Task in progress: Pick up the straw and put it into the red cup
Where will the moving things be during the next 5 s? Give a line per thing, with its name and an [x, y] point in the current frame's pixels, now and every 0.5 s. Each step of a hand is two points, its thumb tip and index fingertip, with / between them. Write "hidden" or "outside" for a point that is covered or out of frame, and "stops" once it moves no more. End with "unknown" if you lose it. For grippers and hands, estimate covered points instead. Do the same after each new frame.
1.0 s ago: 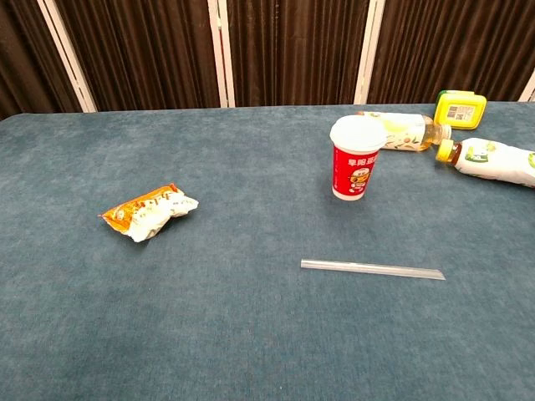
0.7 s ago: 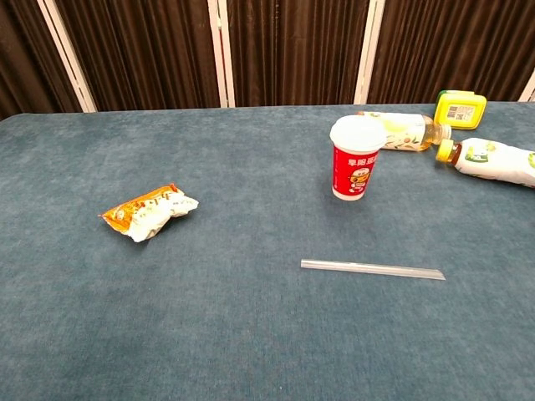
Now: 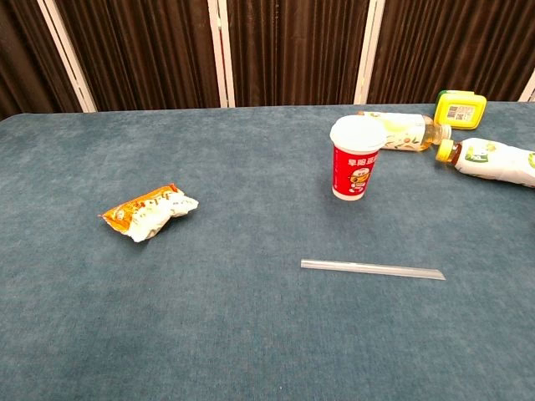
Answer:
clear plastic straw: [373, 269] [373, 269] [373, 269] [373, 269] [373, 269] [373, 269] [373, 268] [372, 266] [374, 237] [410, 113] [444, 14]
right robot hand: outside [522, 215]/[507, 160] [435, 263]/[426, 226] [393, 265]/[389, 232] [371, 268]/[371, 238] [361, 273]/[362, 246] [356, 276]/[360, 255] [355, 270]/[359, 260] [357, 238]/[361, 228] [396, 101]/[399, 93] outside

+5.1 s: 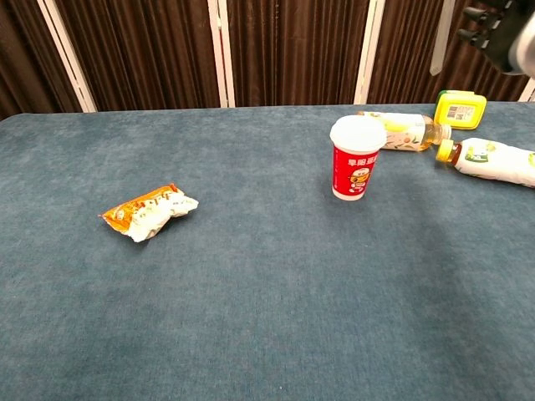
clear plastic straw: [449, 3] [403, 23] [364, 51] [360, 55] [366, 57] [369, 65] [369, 69] [369, 74] [368, 88] [364, 123] [360, 146]
right robot hand: outside outside [358, 36]/[364, 34] [356, 38]/[363, 36] [363, 41]/[370, 40] [365, 51]/[372, 49] [365, 56]/[372, 54] [365, 65]/[372, 64] [367, 68]/[375, 65] [369, 65]/[388, 63] [388, 53]/[424, 46]

